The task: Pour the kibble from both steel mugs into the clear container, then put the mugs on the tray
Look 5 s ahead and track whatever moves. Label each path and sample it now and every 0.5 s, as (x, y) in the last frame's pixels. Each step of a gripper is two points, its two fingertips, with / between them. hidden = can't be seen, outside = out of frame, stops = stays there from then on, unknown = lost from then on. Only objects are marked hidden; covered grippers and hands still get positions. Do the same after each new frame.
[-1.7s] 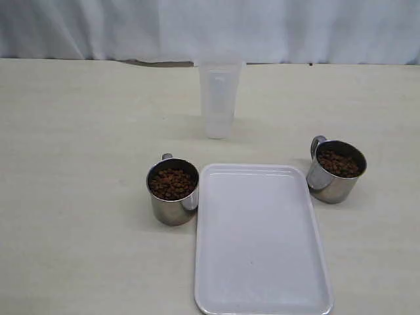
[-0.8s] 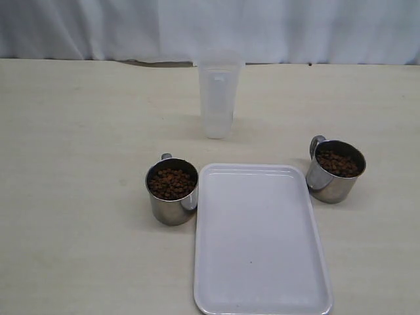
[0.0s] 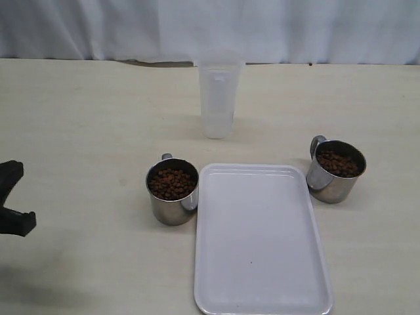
steel mug: (173, 192) (173, 192) (173, 192) (173, 192) (173, 192) (173, 192) (173, 192) (172, 185) (171, 177) (170, 169) (169, 165)
robot's left gripper: (20, 164)/(20, 164) (85, 185)/(85, 185) (108, 207)/(108, 207) (115, 206)/(115, 206) (115, 211)/(115, 211) (119, 190)/(131, 219) (142, 174)/(155, 208) (146, 179)/(158, 211) (168, 167)/(178, 201) (175, 157)/(185, 187) (172, 152)/(185, 180)

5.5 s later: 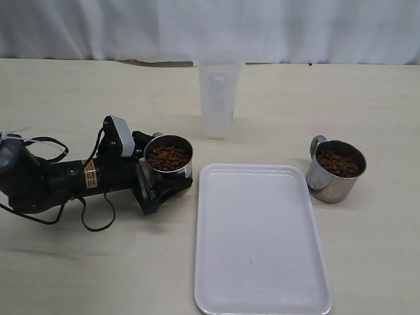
steel mug: (169, 165) (171, 163) (156, 134) (142, 95) (147, 39) (163, 16) (161, 7) (167, 10) (160, 5) (152, 1) hidden
robot's left gripper: (179, 148)/(192, 176) (181, 148)/(193, 174) (163, 129)/(177, 151) (149, 85)/(167, 107) (150, 20)/(168, 44) (173, 2)/(192, 30) outside/(183, 19) outside/(190, 21) outside outside outside/(149, 6)

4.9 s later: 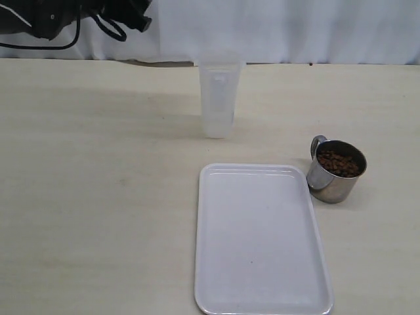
steel mug: hidden (139, 12) (143, 15) (147, 25) (167, 17) (184, 20) (185, 31) (188, 37) (185, 31) stops
robot's left gripper: outside outside/(158, 20) outside/(162, 25) (142, 5)/(167, 33) outside/(182, 23) outside/(195, 35) (184, 14)/(193, 51) (193, 13)/(197, 51) (191, 8)/(194, 46) (191, 9)/(193, 47) (191, 6)/(191, 44)

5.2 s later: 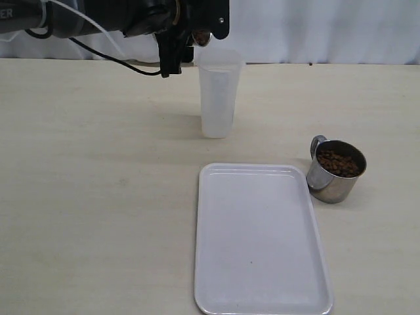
steel mug: (184, 29) (186, 22) (190, 20) (196, 20) (196, 19) (197, 19) (198, 18) (198, 18) stops
robot's left gripper: (192, 3)/(192, 41) outside/(194, 35) outside/(203, 34) outside/(202, 32) (209, 1)/(202, 39) outside/(201, 35) outside/(203, 31) outside/(202, 28) outside/(202, 25) outside/(201, 25) outside/(200, 22)

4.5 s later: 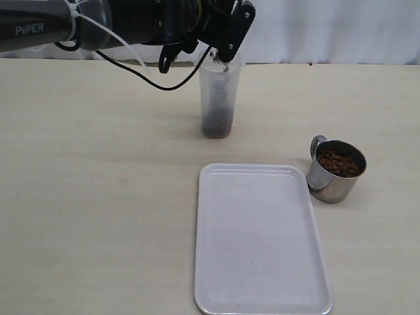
steel mug: (198, 16) (198, 15) (198, 14) (198, 13) (203, 12) (206, 12) (210, 11) (215, 10) (219, 11) (221, 11) (213, 11)
robot's left gripper: outside/(201, 25) outside/(201, 22) outside/(200, 21) outside/(199, 18) outside/(203, 17) outside/(202, 14) outside/(212, 12) outside/(213, 9) outside/(217, 4) outside outside/(208, 4)

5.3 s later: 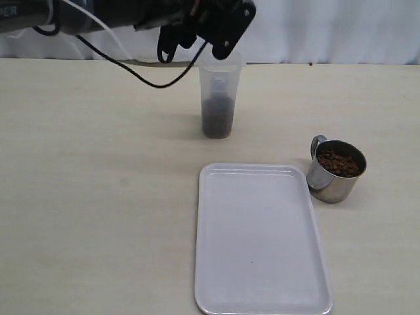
steel mug: (196, 10) (126, 7) (89, 55) (103, 124) (127, 157) (134, 154) (141, 152) (144, 150) (141, 149) (138, 149) (136, 148)
robot's left gripper: outside/(202, 20) outside/(155, 16) (68, 57)/(103, 73) (106, 111)/(136, 126) (138, 138)/(162, 154) (142, 136)/(165, 153) (149, 138)/(171, 158) (135, 134)/(159, 158) (115, 113)/(144, 140) (43, 27)/(58, 35) outside

